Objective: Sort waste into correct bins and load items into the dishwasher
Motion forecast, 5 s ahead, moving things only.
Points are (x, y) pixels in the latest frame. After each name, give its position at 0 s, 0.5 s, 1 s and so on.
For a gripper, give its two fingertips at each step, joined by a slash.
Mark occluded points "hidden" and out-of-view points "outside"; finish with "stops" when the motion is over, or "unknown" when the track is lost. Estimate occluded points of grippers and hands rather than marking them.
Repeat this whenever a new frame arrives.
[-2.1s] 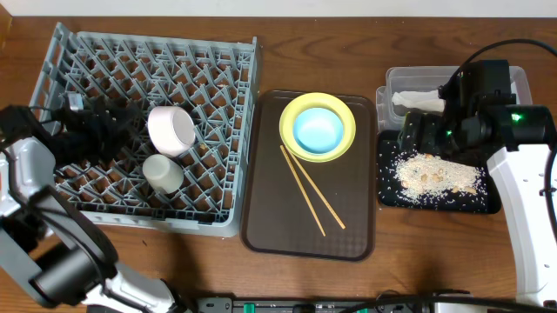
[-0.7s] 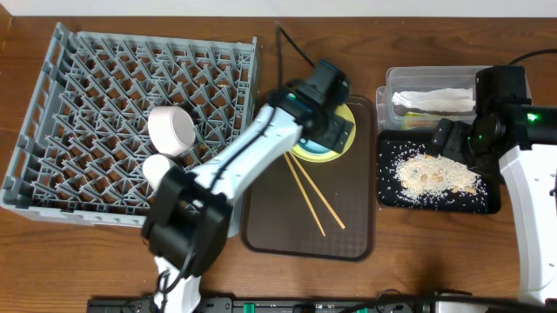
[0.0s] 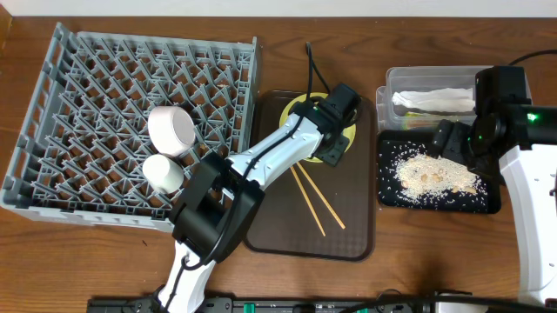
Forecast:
light blue bowl: hidden hidden hidden hidden (204, 64) (188, 72) (177, 82) (176, 90) hidden hidden (176, 90)
robot's left gripper: (320, 143)/(336, 154) (323, 150)/(325, 151) (320, 127)/(322, 128) (265, 76)/(266, 77) (211, 59)/(211, 59) (189, 65)/(189, 65) (151, 73)/(158, 65) (124, 90)/(131, 75) (137, 81)/(160, 66) (228, 140)/(264, 136) (262, 174)/(300, 169)
robot's right gripper: (438, 150)/(488, 169) (438, 150)/(488, 170) (438, 151)/(488, 170) (438, 151)/(488, 170) (438, 151)/(488, 171) (438, 152)/(488, 171) (438, 152)/(487, 171) (437, 150)/(486, 170) (435, 135)/(482, 155) (434, 136)/(481, 156) (434, 140)/(481, 160)

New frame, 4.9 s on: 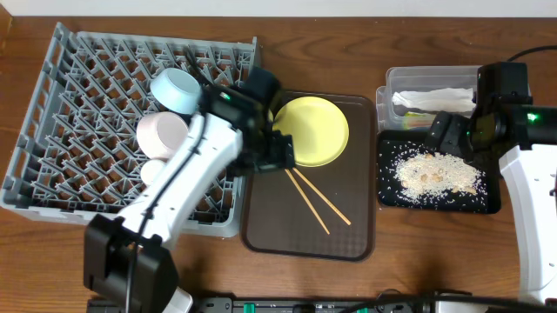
wooden chopstick: (301, 192) (301, 192) (298, 195) (294, 197) (291, 200) (286, 202) (282, 197) (245, 161) (226, 142) (227, 150) (228, 158)
robot's left gripper: (253, 168)/(292, 164) (271, 190)/(307, 183) (270, 194)/(303, 186) (278, 193)/(293, 190) (280, 193)/(293, 191) (285, 193)/(288, 193) (282, 186)/(284, 186) (247, 141)/(250, 141) (230, 123)/(232, 123) (228, 124)/(241, 127) (255, 133)/(273, 133)

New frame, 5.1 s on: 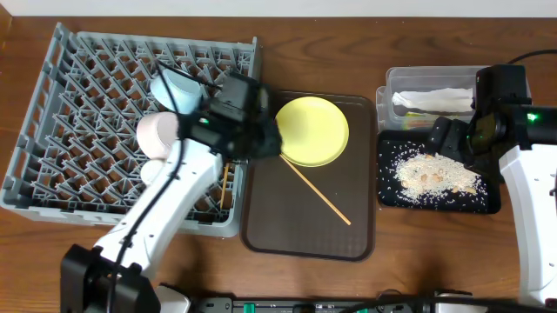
yellow plate: (311, 131) (311, 131) (311, 131) (326, 128) (327, 128) (327, 128) (327, 128) (327, 128) (327, 128) (324, 131) (317, 139)
wooden chopstick: (314, 189) (314, 189) (307, 192) (304, 197) (280, 173) (252, 155) (224, 136) (234, 153) stops
robot's left gripper: (267, 140)/(285, 138) (307, 179)/(327, 177) (305, 190)/(317, 190) (305, 194)/(307, 194) (284, 171)/(286, 171) (241, 122)/(243, 122) (227, 127)/(229, 128) (221, 116)/(248, 122) (298, 98)/(320, 119) (331, 147)/(342, 172) (327, 166)/(333, 180)

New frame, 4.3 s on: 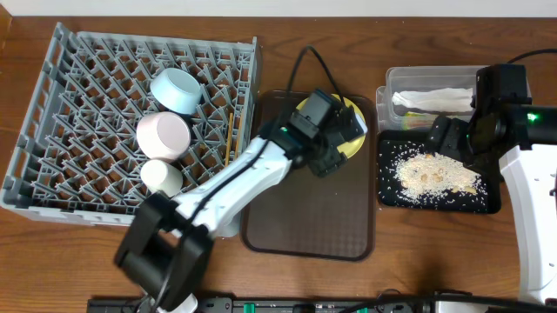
yellow plate: (327, 128) (320, 136) (312, 144) (305, 150) (300, 124) (279, 92) (255, 83) (237, 96) (219, 116) (209, 122) (209, 122)
robot's left gripper: (329, 132)/(342, 157) (328, 158)/(338, 181) (325, 176)/(328, 181) (329, 182)/(329, 183) (329, 157)/(330, 159) (297, 97)/(298, 99) (262, 81)/(263, 81) (248, 82)/(250, 83) (214, 82)/(236, 82) (174, 105)/(208, 102) (158, 159)/(196, 153)
robot's right gripper: (433, 145)/(480, 165) (433, 146)/(480, 165) (433, 145)/(480, 165) (433, 145)/(480, 165) (433, 145)/(480, 164) (432, 146)/(480, 166) (432, 148)/(481, 167) (432, 148)/(481, 167) (432, 147)/(480, 167) (420, 99)/(466, 114) (390, 126)/(436, 128)

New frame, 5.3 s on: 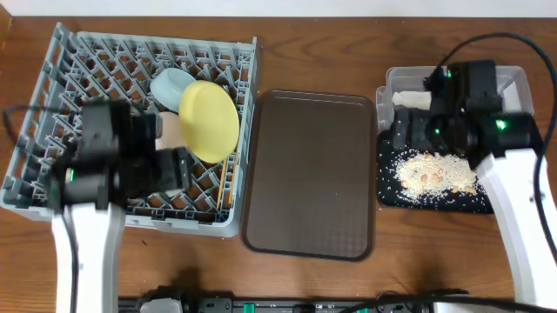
robot's left gripper: (151, 166)/(191, 163) (142, 191)/(187, 192) stops
robot's right gripper: (393, 129)/(440, 131) (409, 169)/(460, 169) (410, 189)/(460, 190) (419, 174)/(473, 173) (430, 175)/(489, 172) (420, 170)/(477, 167) (398, 183)/(447, 173) stops

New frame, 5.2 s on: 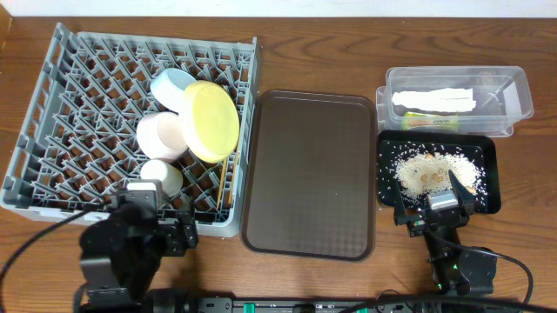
robot's left gripper: (152, 192)/(195, 196) (167, 184)/(206, 189) (154, 173)/(194, 173) stops

